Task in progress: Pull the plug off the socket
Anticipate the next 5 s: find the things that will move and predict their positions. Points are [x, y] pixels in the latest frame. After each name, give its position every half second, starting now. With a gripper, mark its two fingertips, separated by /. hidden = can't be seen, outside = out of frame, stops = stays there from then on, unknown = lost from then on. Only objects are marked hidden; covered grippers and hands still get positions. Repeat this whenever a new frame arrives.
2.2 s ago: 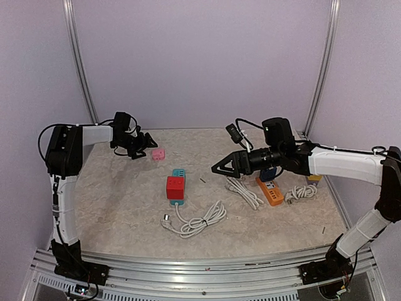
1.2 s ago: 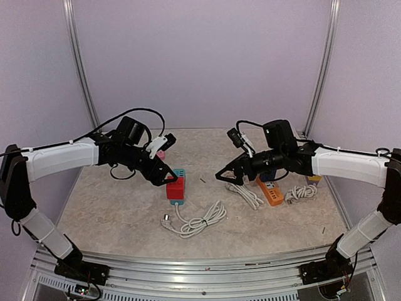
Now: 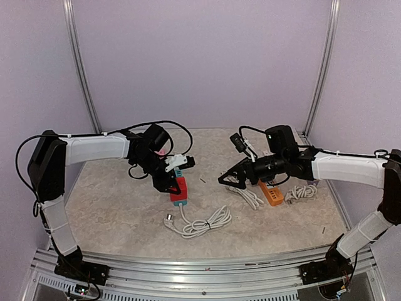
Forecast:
robot's left gripper: [176, 182]/[179, 192] [178, 183]/[185, 194] [177, 183]/[188, 191] [178, 184]/[189, 190] [178, 183]/[189, 190] [178, 182]/[189, 189] [178, 182]/[189, 190] [178, 182]/[189, 190] [176, 182]/[187, 190] [175, 182]/[186, 189] [175, 179]/[187, 186]
robot's right gripper: [220, 180]/[229, 173] [214, 189]/[224, 179] [199, 204]/[209, 194] [194, 209]/[202, 201] [193, 206]/[198, 201] [195, 202]/[195, 202] [194, 203]/[195, 201] [191, 203]/[195, 200] [191, 202]/[192, 201] stops

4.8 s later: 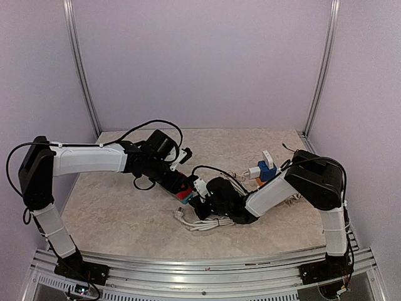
red cube plug adapter: [182, 187] [182, 189] [163, 169] [147, 154] [137, 148] [139, 146] [139, 151] [136, 155] [133, 156] stops
robot's left gripper: [175, 180]/[187, 188] [174, 182]/[186, 189] [156, 162]/[167, 165] [123, 152]/[133, 147] [127, 149]/[133, 140] [134, 149]/[139, 140] [136, 154]/[140, 144] [131, 159]/[136, 146] [116, 161]/[125, 146] [111, 143]/[127, 130] [107, 151]/[124, 139]
robot's right gripper: [191, 202]/[192, 201] [190, 202]/[195, 198] [191, 196]/[202, 187] [194, 189]/[206, 179] [198, 194]/[210, 184] [200, 196]/[212, 186] [200, 196]/[212, 186] [200, 195]/[212, 185] [201, 195]/[213, 185] [193, 195]/[205, 183] [178, 199]/[189, 188]

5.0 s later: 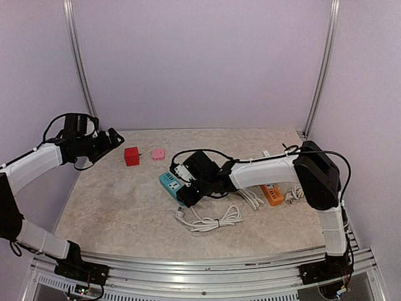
teal power strip: [175, 188] [178, 174] [193, 128] [213, 90] [229, 83] [220, 104] [209, 121] [203, 127] [201, 130] [199, 135] [198, 140]
robot's right gripper: [178, 200]/[189, 189] [176, 203]/[185, 195] [181, 176]/[191, 168] [220, 98]/[232, 95] [230, 94]/[241, 90] [222, 122]/[230, 115] [212, 132]/[220, 126] [205, 140]/[213, 133] [204, 140]/[212, 134] [203, 143]/[211, 136] [198, 145]/[211, 133]

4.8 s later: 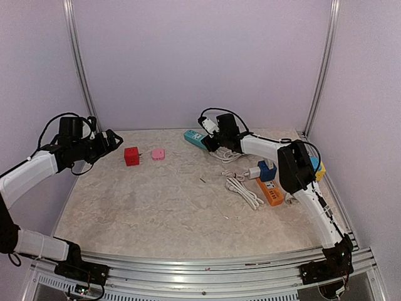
orange power strip: [269, 190] [269, 190] [269, 190] [269, 190] [269, 190] [268, 189] [267, 190] [246, 196] [207, 206] [203, 211] [211, 212]
dark blue cube socket: [267, 171] [267, 171] [267, 171] [267, 171] [267, 171] [265, 169] [265, 170] [242, 175] [200, 185] [196, 189] [202, 191]
flat white plug adapter: [268, 159] [268, 159] [268, 159] [268, 159] [268, 159] [266, 158] [266, 159] [242, 164] [199, 174] [194, 179] [199, 182]
white charger with thin cable: [254, 172] [254, 172] [254, 172] [254, 172] [254, 172] [252, 171] [252, 172] [229, 178] [187, 189] [182, 194] [188, 197]
robot's left gripper: [105, 151]/[122, 140] [111, 149]/[129, 140] [126, 147]/[145, 142] [134, 145]/[153, 141] [136, 147]/[155, 142] [135, 147]/[154, 142] [135, 147]/[154, 142] [134, 146]/[153, 141] [127, 143]/[147, 137] [131, 147]/[150, 143] [143, 154]/[161, 153]
robot's right gripper: [202, 142]/[211, 134] [192, 132]/[208, 118] [215, 108]/[235, 95] [254, 166]/[275, 157] [268, 188]/[284, 183] [263, 193]/[278, 189] [266, 195]/[277, 193] [250, 201]/[260, 197] [199, 214]/[210, 208] [204, 218]/[215, 212] [208, 217]/[225, 208]

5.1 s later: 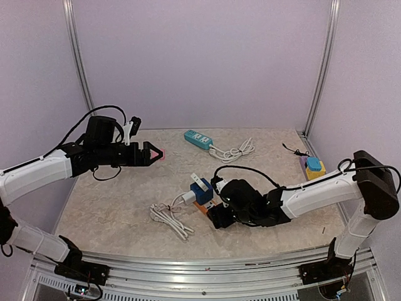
orange power strip: [211, 212] [211, 212] [211, 212] [211, 212] [211, 212] [211, 212] [213, 209] [215, 206] [217, 202] [219, 199] [217, 198]
white charger with thin cable: [189, 198] [189, 198] [189, 198] [189, 198] [189, 198] [189, 198] [190, 199] [194, 201] [198, 201] stops
robot's left gripper: [144, 155]/[162, 154] [163, 161]/[178, 168] [182, 159]/[187, 181] [192, 166]/[192, 188] [193, 170]/[191, 191] [198, 172]/[196, 192] [199, 175]/[198, 187] [205, 175]/[205, 181] stops
robot's right gripper: [207, 214]/[225, 205] [217, 192]/[235, 181] [222, 200]/[237, 188] [227, 199]/[242, 189] [227, 197]/[242, 187] [229, 197]/[243, 187] [230, 195]/[245, 186] [229, 198]/[244, 188] [216, 191]/[230, 184] [209, 189]/[222, 185] [206, 187]/[218, 185]

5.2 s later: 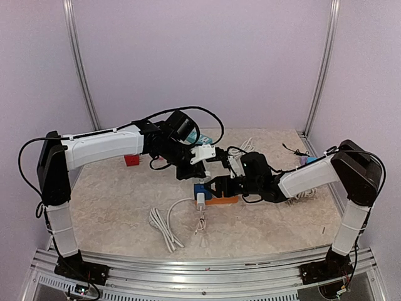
orange power strip: [217, 198] [215, 193] [213, 188] stops
dark blue cube socket: [202, 190] [202, 187] [201, 184] [199, 181] stops
flat white plug adapter: [202, 177] [203, 171] [204, 165] [200, 154] [197, 144] [210, 147] [217, 148] [218, 152] [218, 157] [216, 162] [216, 165]
white charger with thin cable: [200, 201] [200, 199] [200, 198] [200, 194] stops
robot's left gripper: [204, 173]/[205, 177] [201, 170]/[201, 174] [204, 159]/[204, 163] [199, 150]/[200, 154] [193, 133]/[195, 137] [211, 140]/[213, 144] [213, 140]/[215, 143] [215, 143]/[217, 147] [215, 149]/[216, 153] [215, 154]/[216, 159] [215, 158]/[215, 162]
robot's right gripper: [206, 187]/[217, 185] [205, 187]/[216, 185] [206, 188]/[217, 186] [209, 170]/[222, 167] [220, 158]/[234, 152] [218, 159]/[230, 154] [217, 160]/[228, 155] [217, 164]/[225, 159] [217, 170]/[224, 164] stops

